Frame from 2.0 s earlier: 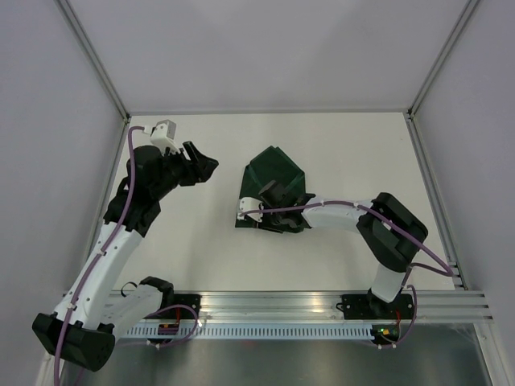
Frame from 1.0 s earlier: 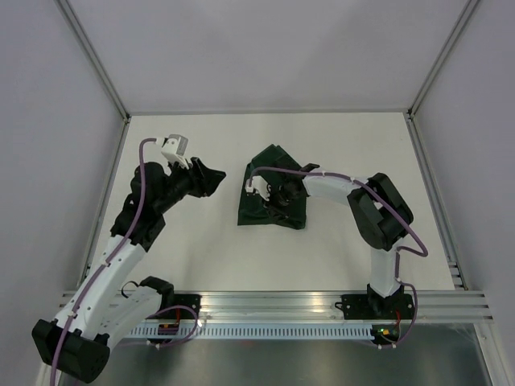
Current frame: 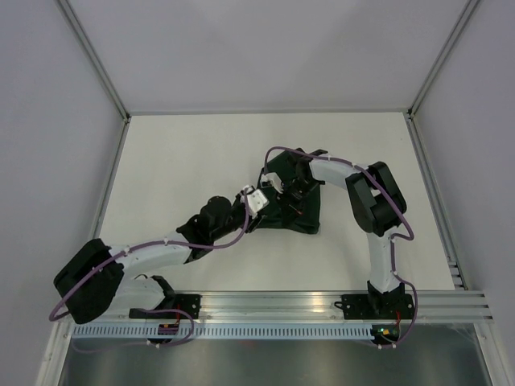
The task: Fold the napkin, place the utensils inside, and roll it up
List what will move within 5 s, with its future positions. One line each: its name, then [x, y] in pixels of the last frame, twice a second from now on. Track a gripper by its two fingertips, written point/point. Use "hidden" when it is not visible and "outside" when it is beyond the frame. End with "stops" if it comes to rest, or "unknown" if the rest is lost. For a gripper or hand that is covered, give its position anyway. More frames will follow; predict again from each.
dark green napkin: [289, 195] [295, 197] [298, 198] [299, 198] [301, 198] [301, 198] [300, 197] [300, 198] [298, 200] [293, 204] [289, 207]
robot's left gripper: [260, 202]/[268, 212] [281, 212]/[286, 226] [280, 218]/[283, 234] [283, 215]/[286, 233] [286, 216]/[288, 232] [291, 227]/[291, 228] [293, 229]/[293, 229] [297, 230]/[297, 230] [297, 230]/[297, 230] [293, 237]/[293, 237] [291, 238]/[291, 238]
robot's right gripper: [285, 226]/[285, 224] [289, 228]/[290, 227] [292, 230]/[293, 228] [292, 230]/[293, 228] [294, 231]/[295, 230] [296, 230]/[297, 229] [297, 227]/[300, 222] [314, 191]/[320, 184] [335, 196]/[341, 189] [321, 220]/[324, 207] [300, 241]/[299, 224]

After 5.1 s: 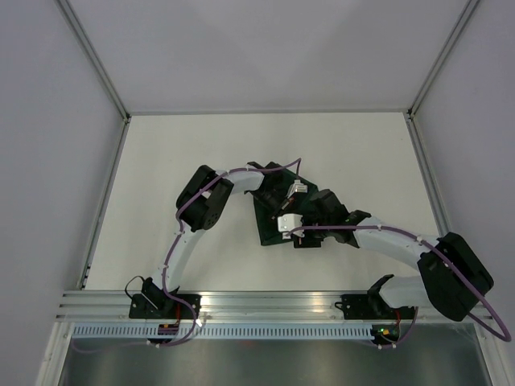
dark green napkin: [288, 207] [287, 208] [287, 207] [290, 203] [290, 203] [292, 207] [294, 207] [295, 207] stops
robot's left gripper: [291, 239]/[291, 239] [290, 239]/[290, 239] [289, 238]/[290, 238] [287, 228]/[290, 229] [274, 211]/[280, 214] [264, 187]/[271, 192] [270, 203]/[277, 211] [292, 235]/[295, 248] [295, 230]/[298, 243] [297, 233]/[298, 239] [300, 235]/[300, 238]
robot's right gripper: [300, 240]/[298, 222] [298, 243]/[295, 226] [295, 239]/[294, 233] [297, 234]/[297, 230] [294, 233]/[293, 230] [298, 237]/[297, 235] [299, 237]/[298, 235] stops

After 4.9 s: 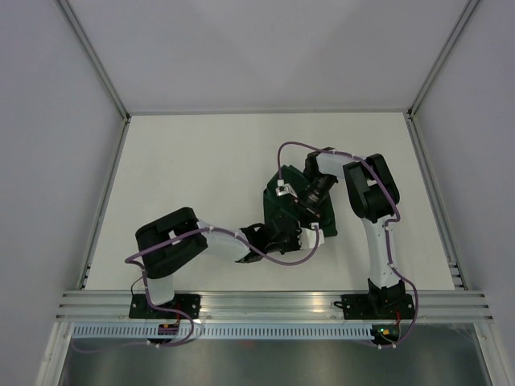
dark green napkin: [299, 207] [300, 207] [301, 208] [300, 211] [298, 213] [297, 215] [297, 215] [298, 215] [299, 215] [301, 213] [307, 213]
robot's left gripper: [300, 235]/[300, 238] [301, 235]/[301, 238] [302, 235]/[303, 237] [301, 239]/[302, 241] [299, 242]/[300, 243] [299, 243]/[300, 244] [298, 242]/[299, 244] [295, 241]/[296, 242] [291, 229]/[292, 230] [281, 214]/[282, 215] [288, 218]/[290, 222]
robot's right gripper: [302, 238]/[302, 235] [302, 220]/[303, 214] [314, 193]/[317, 186] [336, 212]/[341, 199] [315, 242]/[316, 223] [303, 247]/[302, 229] [302, 243]/[302, 239] [299, 243]/[299, 240] [301, 241]/[301, 239] [304, 240]/[303, 238] [308, 240]/[307, 238]

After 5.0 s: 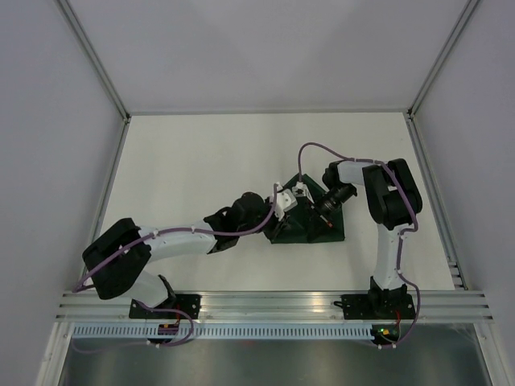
dark green napkin: [307, 213] [312, 213] [315, 212] [316, 212] [316, 212] [315, 213] [313, 215] [306, 218] [303, 222] stops
robot's left gripper: [289, 220]/[292, 224] [302, 237]/[304, 243] [307, 238]/[309, 248] [310, 230]/[312, 240] [311, 229]/[312, 239] [312, 234]/[313, 238] [310, 240]/[311, 244] [309, 245]/[310, 246] [308, 246]/[310, 246] stops
robot's right gripper: [308, 240]/[308, 239] [312, 239]/[312, 239] [312, 238]/[312, 238] [313, 239]/[312, 238] [313, 238]/[313, 238] [314, 236]/[314, 235] [320, 209]/[322, 202] [339, 205]/[343, 194] [325, 244]/[327, 226] [312, 250]/[312, 231] [310, 248]/[310, 242]

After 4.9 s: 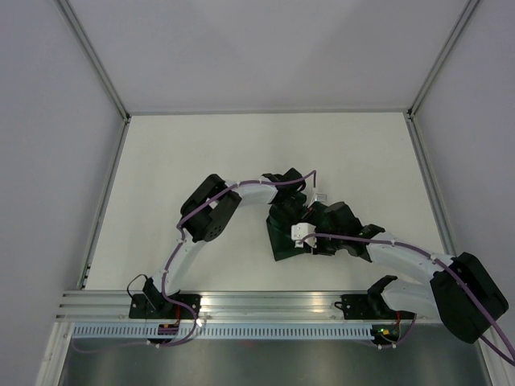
robot's left gripper: [307, 248]/[309, 249] [297, 241]/[308, 244] [288, 225]/[304, 232] [263, 202]/[284, 208] [245, 190]/[267, 194] [265, 201]/[284, 218] [284, 224]/[294, 248] [294, 228]/[300, 250] [303, 241]/[303, 244] [305, 243]/[305, 245] [308, 240]/[308, 241]
robot's right gripper: [310, 249]/[310, 241] [309, 246]/[309, 242] [307, 243]/[306, 239] [306, 242]/[305, 239] [304, 241]/[304, 238] [303, 238]/[303, 236] [304, 240]/[304, 238] [305, 244]/[305, 242] [306, 244]/[306, 243] [309, 246]/[309, 239] [317, 226]/[318, 217]

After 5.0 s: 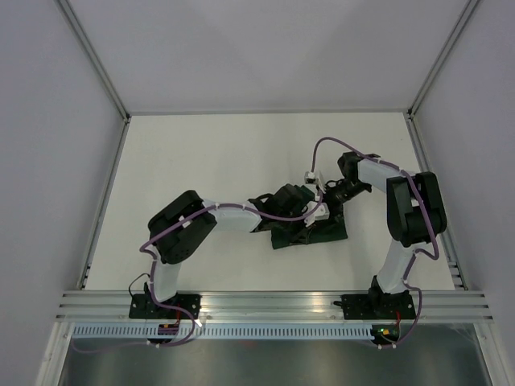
dark green napkin: [309, 220] [327, 229] [319, 228] [311, 228] [306, 227] [303, 226] [298, 228] [298, 228] [296, 226] [295, 222] [295, 220]
robot's left gripper: [308, 240]/[308, 242] [323, 244]/[323, 245] [316, 249]/[316, 250] [308, 245]/[309, 246] [308, 244]/[308, 245] [304, 243]/[304, 243] [302, 245]/[302, 245] [301, 244]/[302, 245] [294, 242]/[300, 244] [280, 224]/[287, 226] [257, 212]/[266, 214]
robot's right gripper: [316, 228]/[318, 218] [334, 212]/[339, 198] [333, 216]/[340, 203] [327, 189]/[336, 178] [338, 179]/[347, 169] [332, 224]/[335, 206] [313, 251]/[310, 231] [306, 248]/[304, 236] [302, 244]/[302, 239] [301, 241]/[300, 236] [301, 237]/[300, 234]

